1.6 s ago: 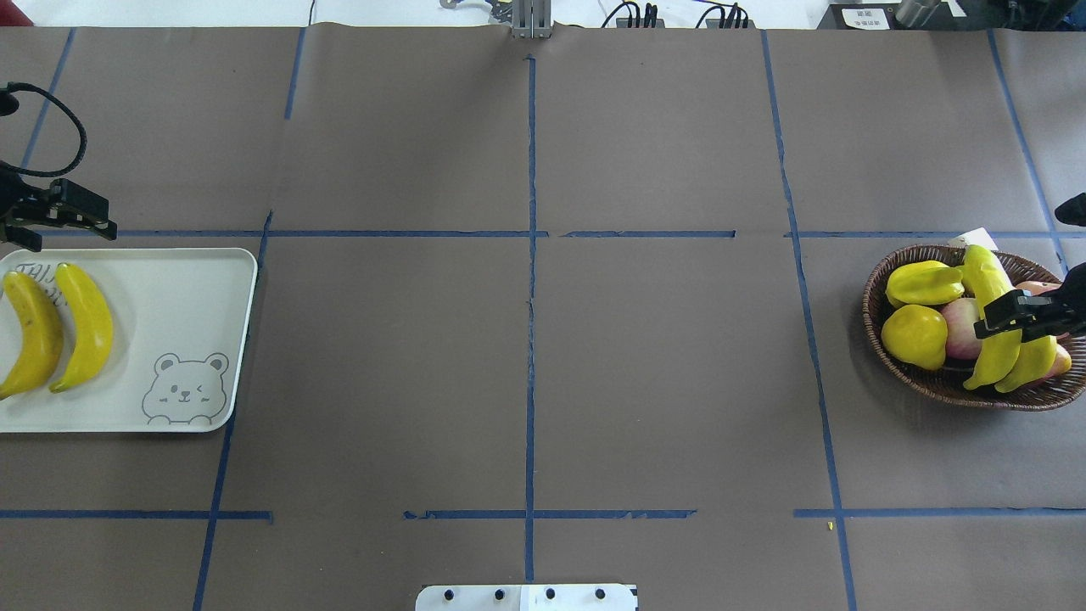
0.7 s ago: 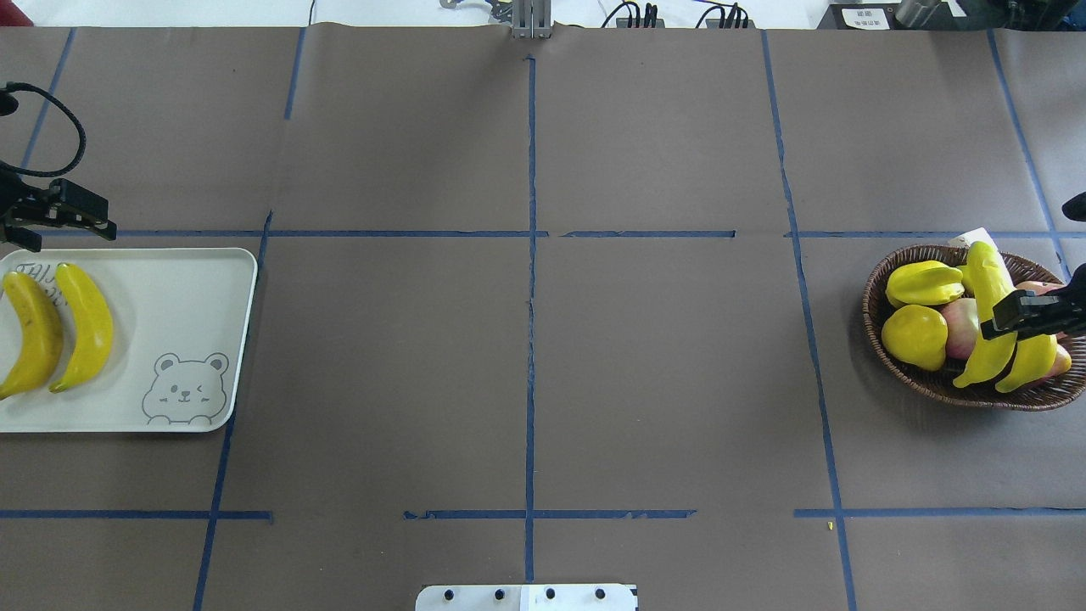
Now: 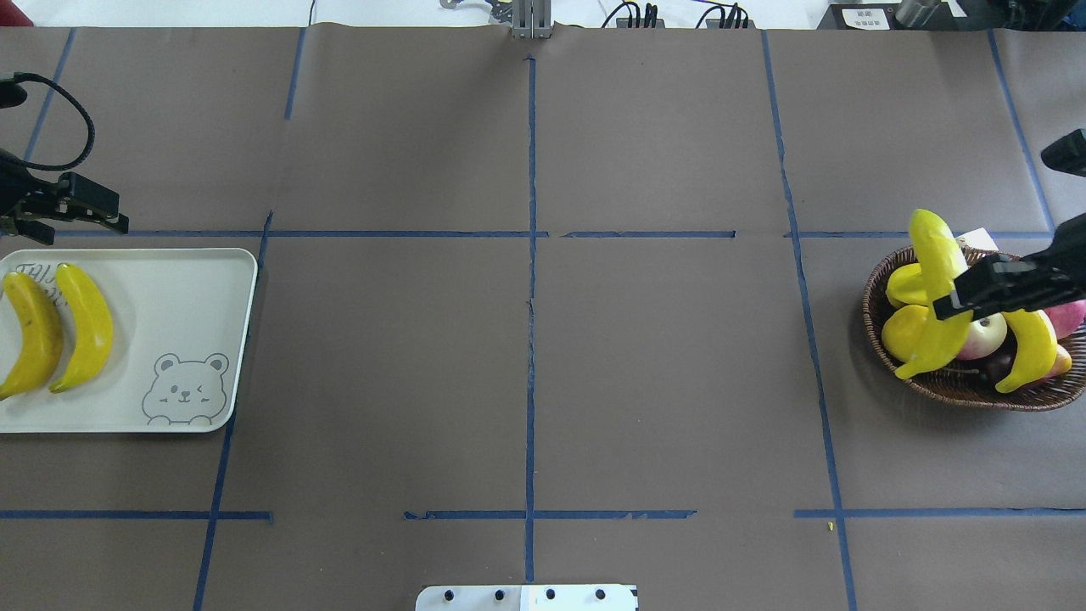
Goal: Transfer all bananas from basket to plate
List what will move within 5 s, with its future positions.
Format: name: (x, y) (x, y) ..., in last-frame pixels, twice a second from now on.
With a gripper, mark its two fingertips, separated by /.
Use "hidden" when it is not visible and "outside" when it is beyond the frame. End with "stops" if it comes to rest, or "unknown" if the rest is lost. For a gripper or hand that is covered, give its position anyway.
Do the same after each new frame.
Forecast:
yellow banana: (938, 295) (791, 289) (644, 282) (569, 291) (547, 301) (542, 304) (538, 309) (531, 310) (496, 304) (410, 294) (246, 291)
robot's left gripper: (54, 236)/(124, 226) (187, 219)/(252, 201) (310, 220)/(361, 185) (423, 213)/(469, 167) (498, 256)/(543, 210) (525, 289)/(572, 244) (546, 293)/(572, 269) (546, 289)/(566, 272) (520, 284)/(540, 267) (416, 275)/(439, 262) (249, 272)/(276, 264)
robot's right gripper: (930, 311)/(954, 314) (704, 282)/(730, 284) (605, 301)/(633, 303) (554, 322)/(583, 321) (529, 328)/(560, 328) (527, 330)/(558, 330) (524, 328)/(554, 328) (513, 326)/(564, 327) (511, 322)/(588, 326) (558, 314)/(633, 320) (635, 284)/(706, 296)

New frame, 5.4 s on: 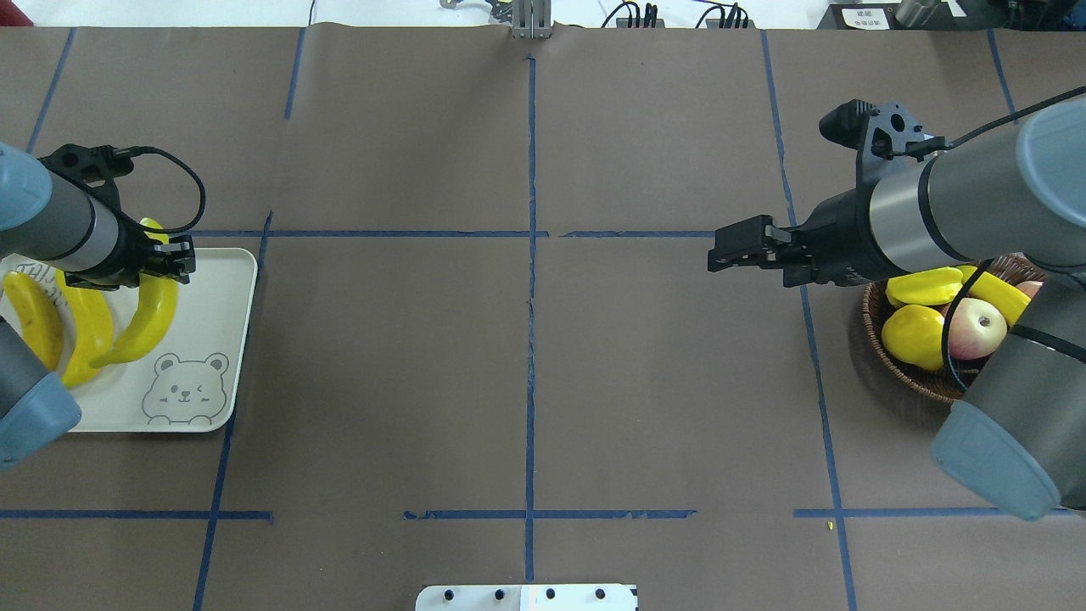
yellow banana: (149, 300) (124, 319) (134, 321) stops
robot's left gripper: (157, 283)/(185, 276) (125, 300)/(153, 294) (114, 303)/(160, 293) (96, 282)/(164, 265) (92, 257)/(161, 237) stops
robot's right gripper: (711, 264)/(780, 278) (761, 264)/(829, 272) (773, 262)/(841, 270) (859, 266)/(927, 264) (994, 297)/(1064, 285) (1050, 315)/outside (1045, 326)/outside (1046, 335)/outside (1033, 345)/(1084, 346) (1022, 352)/(1072, 351) (1021, 355)/(1050, 354)

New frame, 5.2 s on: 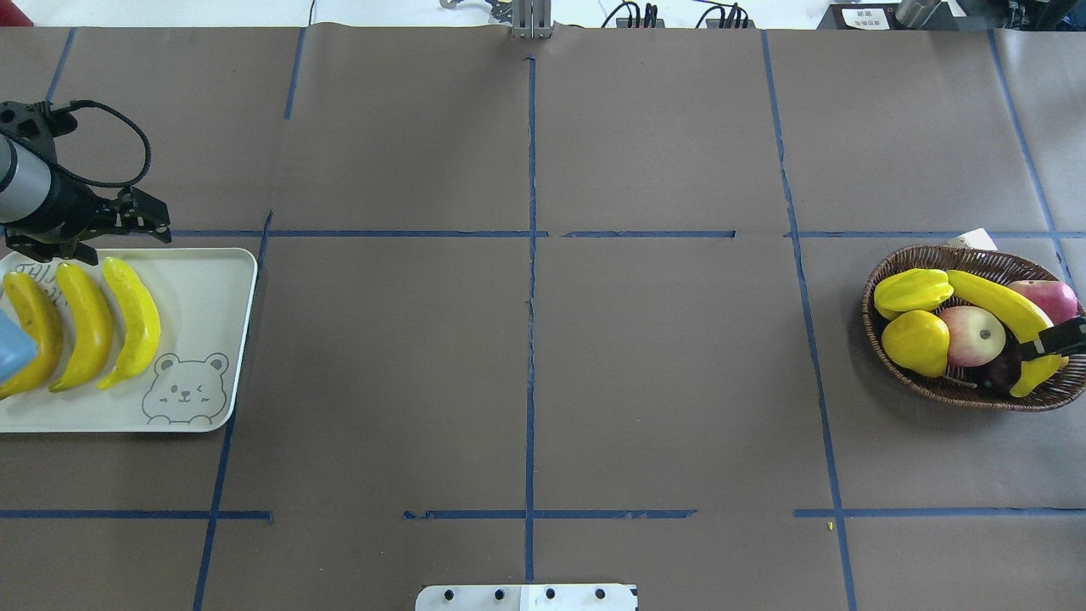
yellow banana: (1018, 324) (1044, 275) (1011, 241) (839, 242) (683, 248) (576, 265) (546, 280) (542, 285) (543, 290) (541, 292) (530, 290)
robot's left gripper: (97, 257)/(165, 237) (98, 256)/(166, 236) (110, 250)/(178, 231) (236, 243)/(300, 226) (355, 229)/(412, 196) (433, 237)/(481, 191) (471, 240)/(517, 190) (492, 258)/(540, 209) (511, 281)/(558, 234) (530, 273)/(551, 252) (524, 273)/(545, 252)
robot's right gripper: (1019, 353)/(1041, 353) (1060, 318)/(1080, 320) (1052, 275)/(1071, 277) (860, 254)/(880, 255) (679, 282)/(704, 284) (562, 306)/(594, 306) (537, 322)/(570, 320) (532, 324)/(565, 322) (531, 326)/(564, 323) (531, 327)/(564, 325) (517, 328)/(588, 324)

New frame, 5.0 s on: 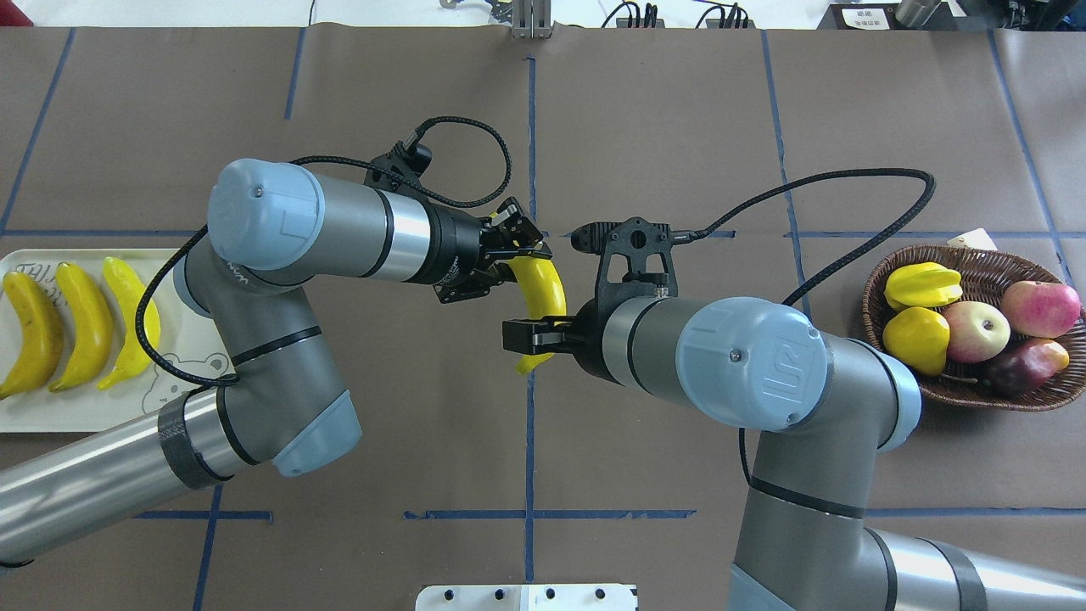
yellow banana: (538, 290) (442, 284) (327, 277) (226, 301) (180, 322) (188, 318) stops
robot's left gripper: (524, 273)/(546, 253) (460, 271)/(484, 255) (322, 250)/(351, 241) (213, 278)/(242, 272) (171, 301)/(202, 295) (131, 296)/(201, 281) (27, 223)/(106, 218) outside outside outside outside
robot's right gripper: (517, 328)/(587, 324) (524, 323)/(596, 322) (533, 324)/(605, 323) (609, 309)/(683, 308) (728, 257)/(802, 250) (857, 197)/(929, 184) (1061, 193)/outside outside outside outside outside

